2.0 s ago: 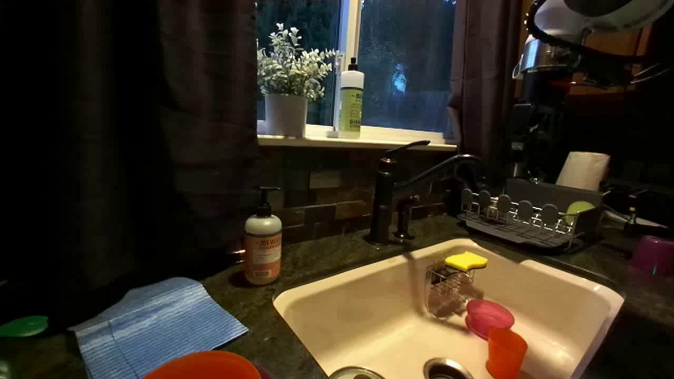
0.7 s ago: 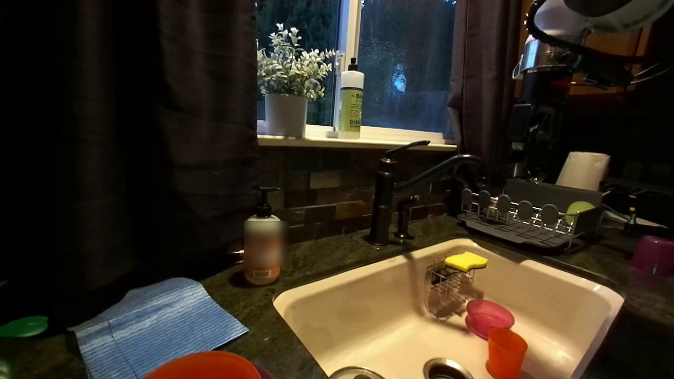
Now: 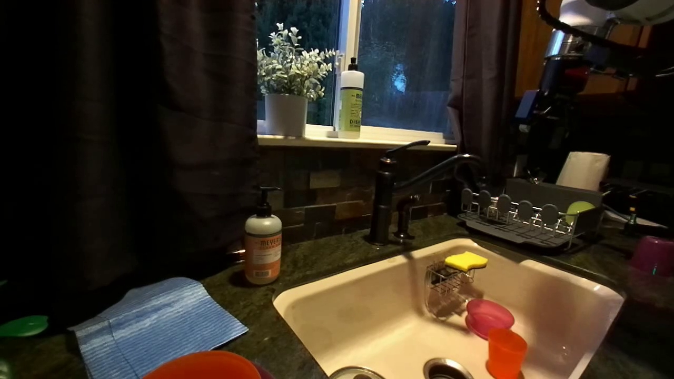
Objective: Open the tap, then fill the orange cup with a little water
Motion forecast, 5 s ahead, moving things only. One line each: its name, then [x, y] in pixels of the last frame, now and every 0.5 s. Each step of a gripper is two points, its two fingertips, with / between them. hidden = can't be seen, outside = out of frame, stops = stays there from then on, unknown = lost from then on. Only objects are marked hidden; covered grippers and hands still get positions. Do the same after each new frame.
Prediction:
gripper: [553, 148]/[525, 145] [548, 140]/[519, 135] [513, 139]/[484, 125] [483, 144]/[457, 128] [482, 142]/[456, 125] [457, 142]/[435, 122] [445, 146]/[424, 124] [434, 147]/[416, 123] [425, 147]/[409, 120] stops

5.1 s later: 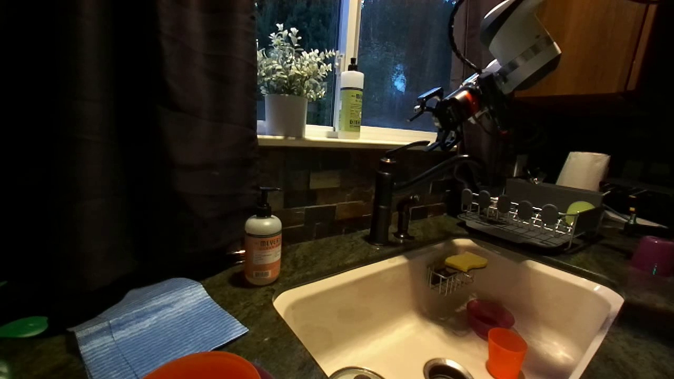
gripper: [425, 152]/[410, 124] [423, 152]/[408, 122] [422, 148]/[408, 118] [421, 147]/[408, 117] [421, 146]/[408, 116] [418, 143]/[407, 113] [418, 141]/[407, 111] [417, 137]/[406, 106] [420, 147]/[406, 118] [421, 149]/[406, 118] [419, 144]/[406, 112]

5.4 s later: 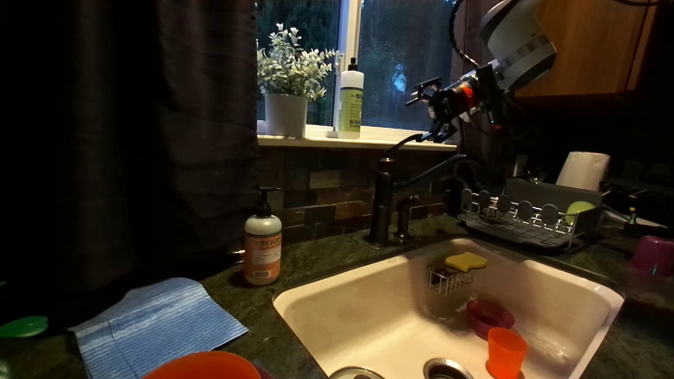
gripper: [418, 142]/[406, 109] [417, 140]/[405, 108] [416, 139]/[405, 106] [429, 148]/[414, 118] [445, 147]/[426, 121] [464, 138]/[439, 117] [463, 139]/[430, 128] [463, 139]/[430, 128] [448, 166]/[410, 157] [466, 202]/[423, 197] [492, 216]/[450, 217]

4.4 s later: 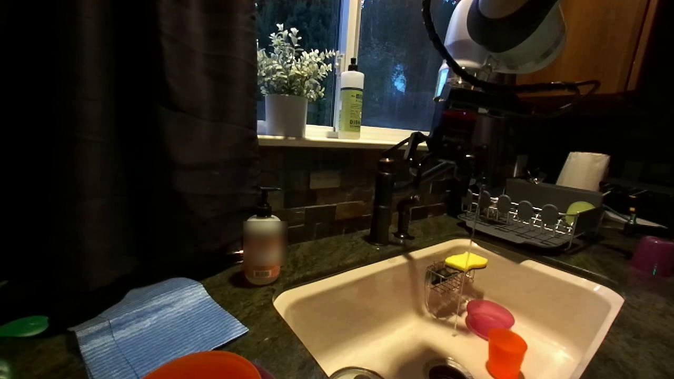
gripper: [460, 196]/[418, 189] [491, 216]/[448, 217] [492, 215]/[451, 217] [492, 217]/[450, 219] [509, 245]/[464, 253] [512, 263]/[471, 272] [504, 267]/[467, 274] [511, 281]/[473, 285] [525, 299]/[485, 305] [534, 312]/[496, 323] [524, 316]/[488, 325]

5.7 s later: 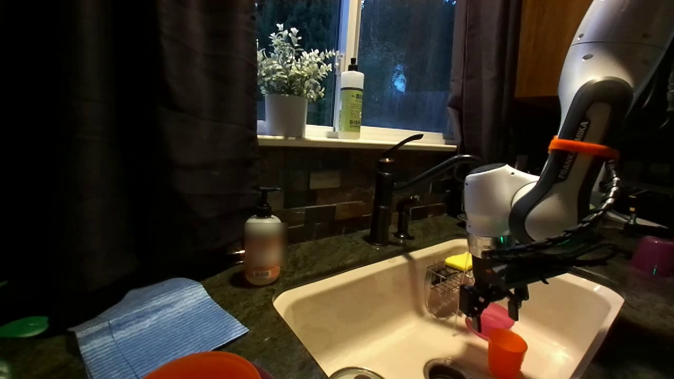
gripper: [511, 318]/[478, 329] [509, 318]/[477, 328] [496, 323]/[466, 332] [500, 339]/[465, 346] [486, 347]/[449, 354] [488, 355]/[448, 362] [487, 351]/[451, 361] [487, 346]/[453, 356] [497, 349]/[466, 366] [501, 336]/[480, 361] [497, 332]/[481, 359]

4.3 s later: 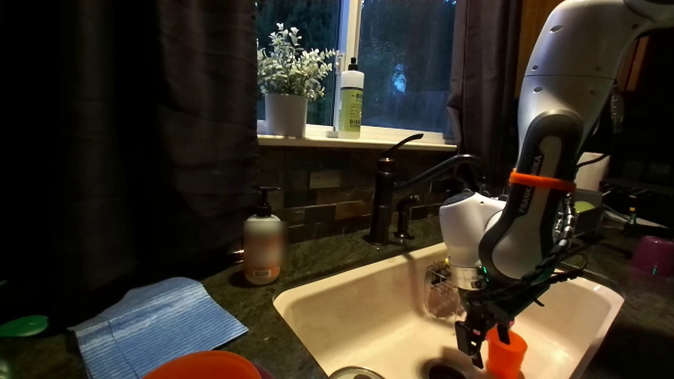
orange cup: [507, 353] [507, 353] [507, 353] [506, 353] [504, 354] [501, 356] [494, 351] [480, 336] [467, 325] [459, 320] [460, 318]
gripper: [503, 342]/[479, 364] [496, 332]/[480, 359] [497, 332]/[482, 358] [500, 334]/[484, 360] [498, 345]/[487, 363] [495, 357]/[493, 360] [493, 355]/[492, 357] [474, 337]/[474, 339] [463, 328]/[463, 330] [455, 322]/[455, 323] [455, 320]/[455, 322]

